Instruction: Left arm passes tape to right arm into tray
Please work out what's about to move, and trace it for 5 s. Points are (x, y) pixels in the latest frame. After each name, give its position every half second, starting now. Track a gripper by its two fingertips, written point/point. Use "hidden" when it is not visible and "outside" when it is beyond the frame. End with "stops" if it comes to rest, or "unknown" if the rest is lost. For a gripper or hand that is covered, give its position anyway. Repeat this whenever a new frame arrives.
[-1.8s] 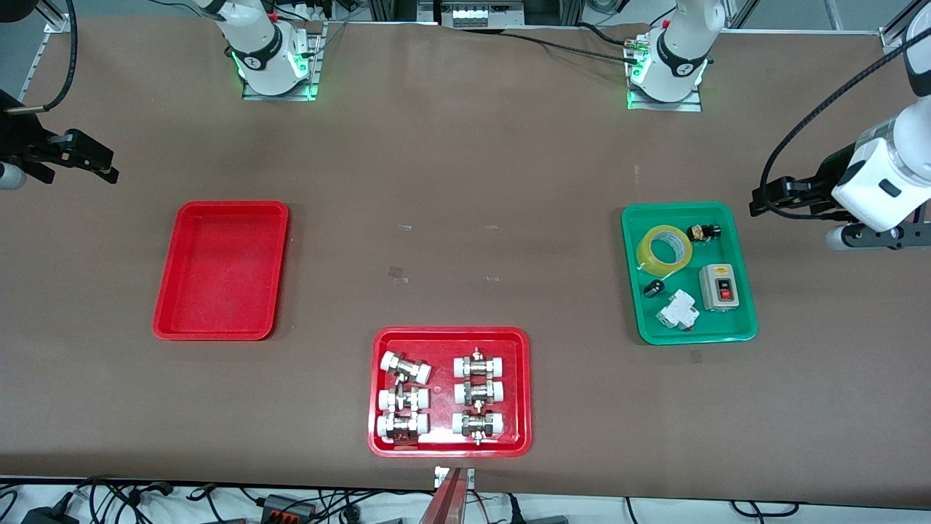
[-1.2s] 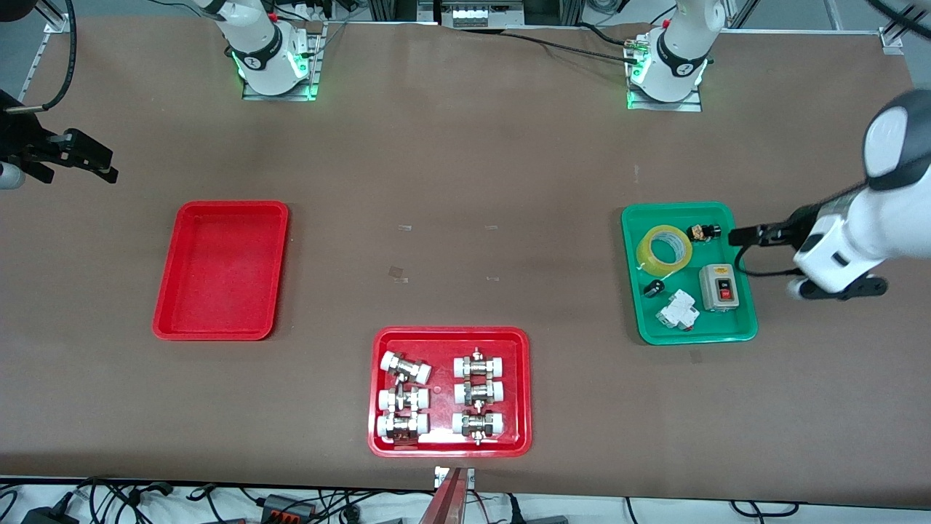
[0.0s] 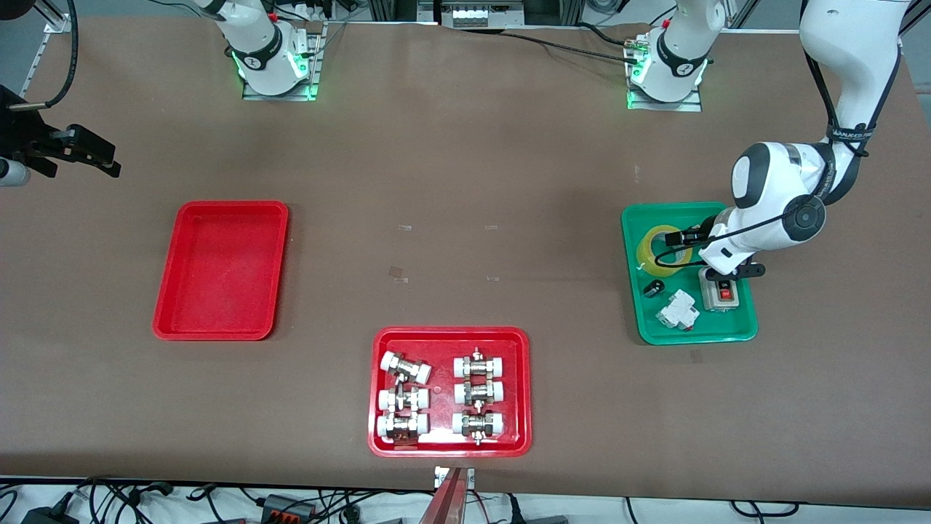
yellow tape roll: (663, 250) (663, 250) (662, 248) (668, 243) (662, 239) (596, 247) (509, 271) (446, 285) (416, 281) (396, 276) (393, 273)
robot's left gripper: (668, 242)/(704, 238) (669, 243)/(699, 240) (677, 242)/(687, 241) (681, 240)/(689, 240) (699, 232)/(708, 232) (611, 245)/(621, 246) (522, 268)/(530, 268) (463, 279)/(471, 278) (435, 275)/(442, 274) (415, 269)/(422, 268) (411, 266)/(419, 266)
robot's right gripper: (57, 172)/(115, 172) (57, 172)/(115, 172) (57, 170)/(115, 170) (57, 170)/(115, 170) (57, 170)/(115, 170) (81, 180)/(135, 179) (166, 201)/(208, 195) (261, 221)/(293, 211) (330, 253)/(358, 236) (359, 281)/(386, 263) (359, 282)/(386, 264)

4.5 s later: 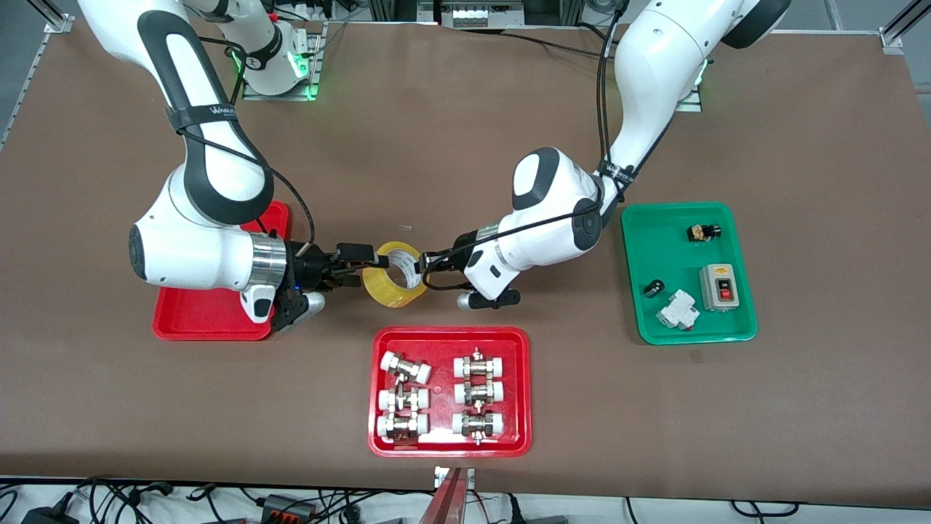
yellow tape roll: (394, 275) (393, 273) (393, 272) (395, 271) (392, 275) (308, 281) (232, 275) (224, 270) stops
robot's left gripper: (415, 269)/(422, 268) (411, 266)/(419, 266) (412, 267)/(420, 266) (409, 270)/(426, 269) (495, 313)/(533, 315) (662, 284)/(709, 289) (712, 215)/(767, 219) (724, 185)/(782, 189) (747, 193)/(807, 193) (760, 190)/(820, 188) (761, 189)/(819, 187)
robot's right gripper: (359, 281)/(386, 263) (360, 282)/(386, 264) (370, 279)/(385, 269) (372, 279)/(387, 267) (369, 281)/(384, 269) (292, 293)/(303, 286) (202, 276)/(208, 275) (196, 267)/(198, 268) (206, 266)/(208, 266) (205, 268)/(211, 266) (195, 274)/(214, 266)

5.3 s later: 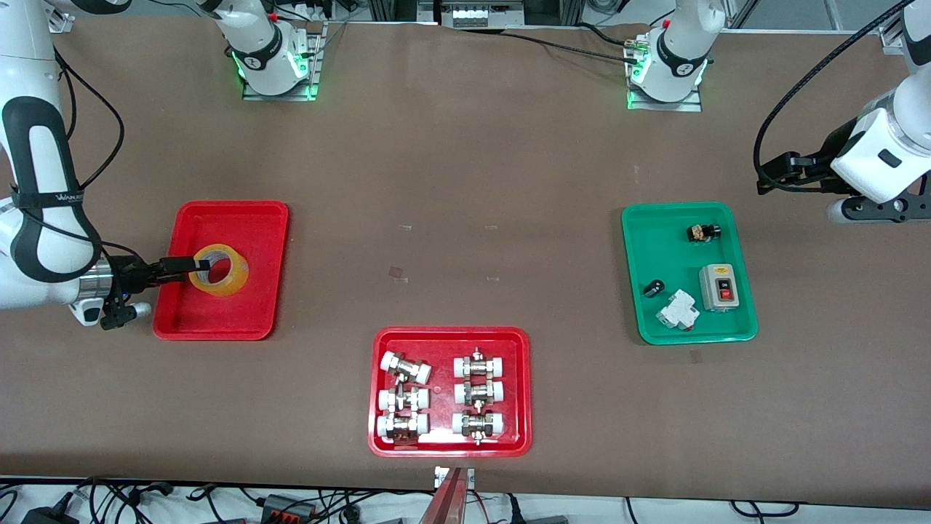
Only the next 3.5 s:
robot's right gripper: (184, 275)/(207, 265) (136, 281)/(174, 270) (90, 243)/(143, 242) (56, 242)/(114, 243) (20, 237)/(84, 239) (24, 232)/(86, 234) (48, 196)/(107, 198) (55, 193)/(113, 194)

